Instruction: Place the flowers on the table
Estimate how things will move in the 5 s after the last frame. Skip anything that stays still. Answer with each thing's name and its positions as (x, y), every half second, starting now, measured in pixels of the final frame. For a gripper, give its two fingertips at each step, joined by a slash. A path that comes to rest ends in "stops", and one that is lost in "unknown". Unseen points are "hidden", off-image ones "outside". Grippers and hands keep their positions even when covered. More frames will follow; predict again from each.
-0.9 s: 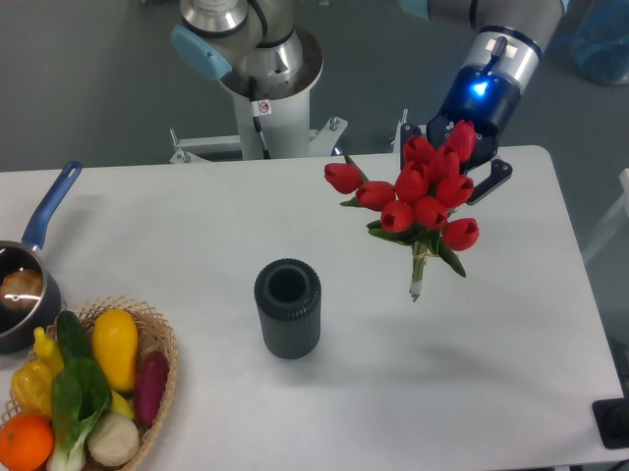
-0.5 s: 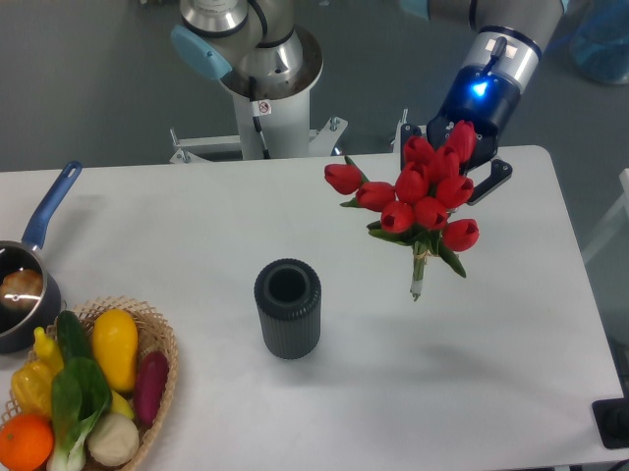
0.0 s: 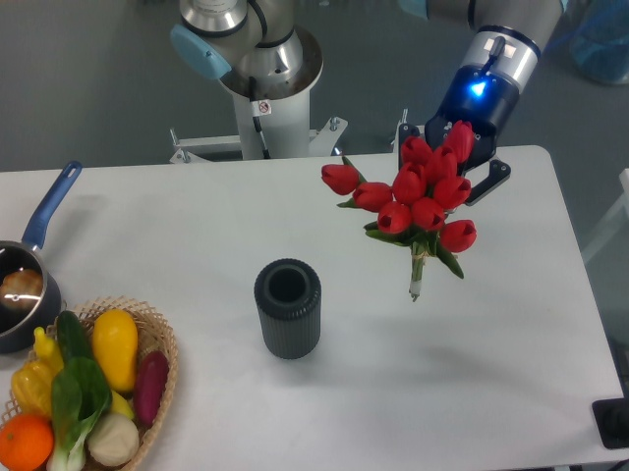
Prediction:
red tulip bouquet: (416, 200) (420, 205) (430, 212) (427, 228) (405, 245) (393, 252) (393, 257) (395, 267) (396, 279) (398, 285) (398, 285)
gripper: (432, 229)/(406, 217) (433, 229)/(406, 217) (454, 229)/(427, 219) (468, 228)/(443, 219) (430, 244)/(407, 233) (424, 241)/(404, 231) (424, 245)/(404, 233) (428, 252)/(408, 241) (422, 261)/(400, 247) (434, 268)/(396, 244) (460, 248)/(410, 225)

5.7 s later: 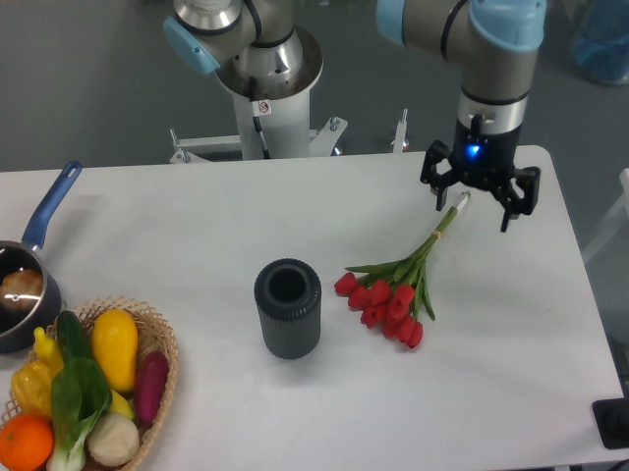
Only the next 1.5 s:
gripper: (504, 225)/(445, 207) (523, 204)/(466, 181) (528, 196)/(472, 173) (527, 196)/(471, 172)

